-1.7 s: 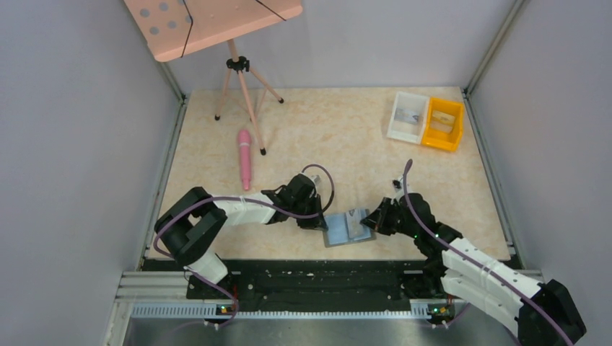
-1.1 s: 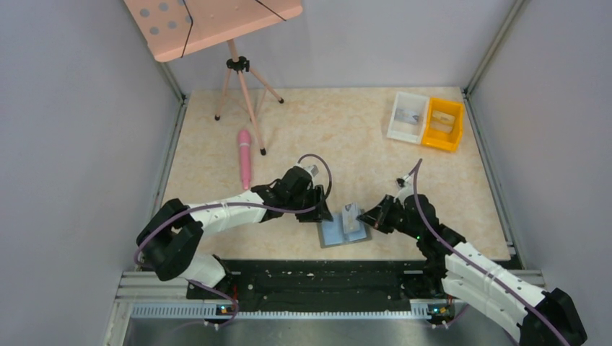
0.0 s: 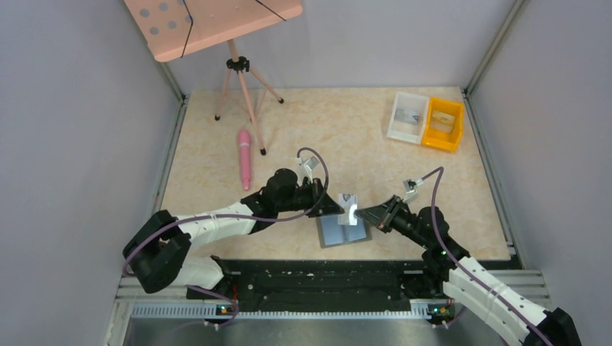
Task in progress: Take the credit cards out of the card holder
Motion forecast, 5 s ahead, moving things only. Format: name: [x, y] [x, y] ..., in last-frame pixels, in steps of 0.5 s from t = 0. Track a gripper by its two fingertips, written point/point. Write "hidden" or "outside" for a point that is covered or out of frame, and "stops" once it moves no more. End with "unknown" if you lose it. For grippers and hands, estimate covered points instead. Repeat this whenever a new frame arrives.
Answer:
silver credit card: [347, 209] [345, 210] [344, 218] [344, 230] [342, 235] [341, 235] [343, 238] [345, 219] [369, 179] [399, 134] [408, 116]
robot's left gripper: [343, 210]/[343, 210] [343, 210]/[343, 210] [340, 218]/[340, 218] [340, 230]/[340, 230] [337, 235]/[337, 235] [337, 236]/[337, 236] [337, 237]/[337, 237] [329, 225]/[341, 233] [303, 205]/[323, 217] [271, 195]/[297, 205] [261, 189]/[288, 201]
robot's right gripper: [356, 211]/[356, 211] [353, 212]/[354, 212] [349, 205]/[355, 202] [342, 210]/[346, 204] [344, 215]/[346, 211] [346, 225]/[347, 222] [347, 225]/[347, 224] [348, 214]/[348, 214] [377, 173]/[377, 173] [407, 128]/[407, 128] [419, 109]/[419, 109]

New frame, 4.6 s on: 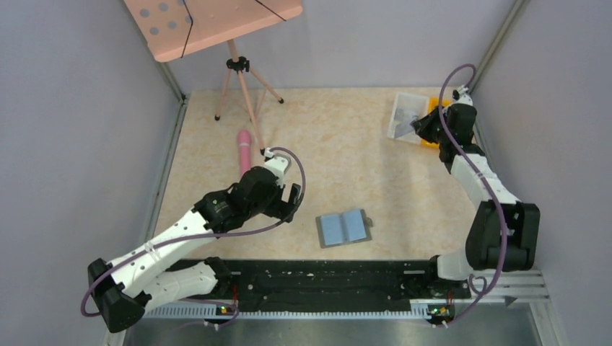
silver credit card: [404, 126] [409, 113] [406, 113] [405, 109] [406, 112] stops
robot's left gripper: [270, 195]/[296, 206] [259, 188]/[286, 199] [254, 185]/[282, 195] [254, 185]/[282, 196] [254, 185]/[282, 196] [263, 194]/[291, 201] [271, 196]/[296, 194] [264, 199]/[288, 193] [257, 201]/[280, 195] stops
robot's right gripper: [414, 123]/[414, 123] [418, 106]/[418, 106] [412, 109]/[412, 109] [412, 105]/[412, 105] [414, 99]/[418, 103] [416, 97]/[422, 102] [377, 163]/[384, 166] [336, 201]/[347, 201] [323, 225]/[340, 222] [325, 231]/[344, 227] [326, 228]/[335, 226]

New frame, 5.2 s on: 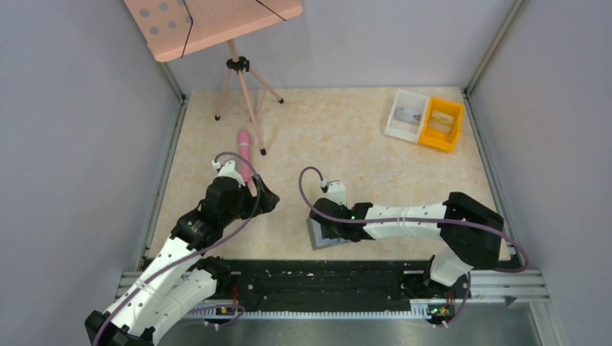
robot's left gripper: [255, 204]/[277, 197] [277, 213]/[293, 209] [298, 219]/[303, 217] [312, 227]/[312, 227] [314, 231]/[314, 231] [315, 229]/[315, 229] [321, 225]/[321, 225] [332, 218]/[332, 218] [336, 217]/[336, 217] [325, 217]/[325, 217] [316, 231]/[316, 231]
robot's right gripper: [324, 229]/[332, 227] [328, 232]/[333, 232] [326, 229]/[330, 229] [322, 228]/[326, 228] [322, 227]/[333, 227] [322, 226]/[335, 227] [322, 221]/[338, 222] [332, 215]/[340, 215] [333, 227]/[338, 227] [338, 234]/[343, 233] [328, 229]/[333, 229]

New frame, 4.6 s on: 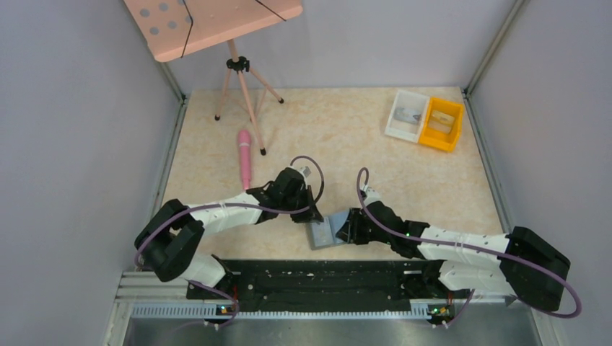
robot's left gripper: [323, 220]/[323, 220] [315, 232]/[315, 232] stops
robot's right gripper: [337, 234]/[342, 233] [329, 227]/[333, 227] stops

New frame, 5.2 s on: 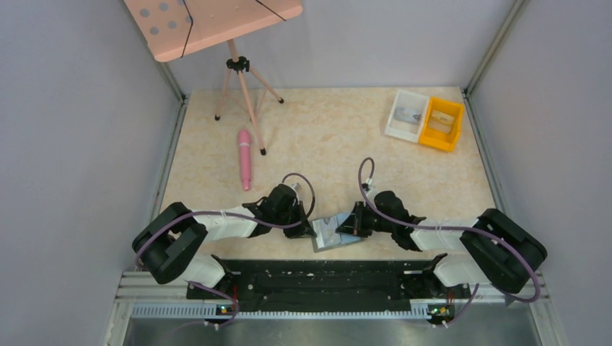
silver credit card: [328, 231] [328, 232] [328, 232] [328, 232] [328, 232] [328, 232] [336, 228] [344, 224] [341, 214] [340, 211] [340, 209]
robot's left gripper: [315, 235]/[315, 235] [316, 234]/[316, 234] [316, 234]/[316, 234] [316, 235]/[316, 235] [316, 235]/[316, 235] [317, 235]/[317, 235] [316, 234]/[316, 234] [312, 234]/[313, 234] [318, 218]/[329, 215] [328, 209]/[337, 206] [333, 209]/[338, 208]
robot's right gripper: [336, 229]/[336, 229] [343, 227]/[343, 227] [340, 229]/[343, 229] [337, 227]/[341, 228] [334, 227]/[338, 228] [335, 228]/[335, 228] [341, 223]/[341, 223] [349, 219]/[349, 219] [349, 210]/[349, 210] [350, 205]/[350, 205] [349, 204]/[349, 204]

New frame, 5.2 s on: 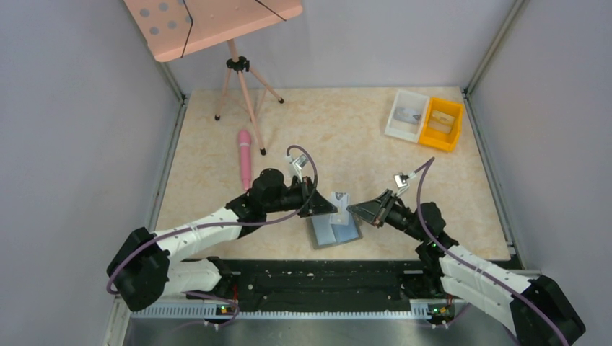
silver credit card: [339, 208] [333, 219] [327, 230] [328, 231] [330, 230] [337, 219] [355, 186] [388, 138] [403, 117] stops
robot's left gripper: [336, 208]/[336, 208] [328, 218]/[328, 218] [324, 232]/[324, 232] [326, 232]/[326, 232] [328, 233]/[328, 233] [319, 216]/[331, 219] [294, 191]/[317, 199] [266, 180]/[294, 188] [255, 181]/[283, 190] [251, 180]/[280, 189] [248, 179]/[277, 187]
robot's right gripper: [348, 206]/[348, 206] [348, 199]/[351, 198] [340, 212]/[342, 209] [334, 219]/[334, 216] [334, 219]/[334, 219] [343, 203]/[343, 203] [360, 186]/[360, 186] [402, 129]/[402, 129] [413, 107]/[413, 107] [409, 105]/[409, 105] [409, 99]/[409, 99]

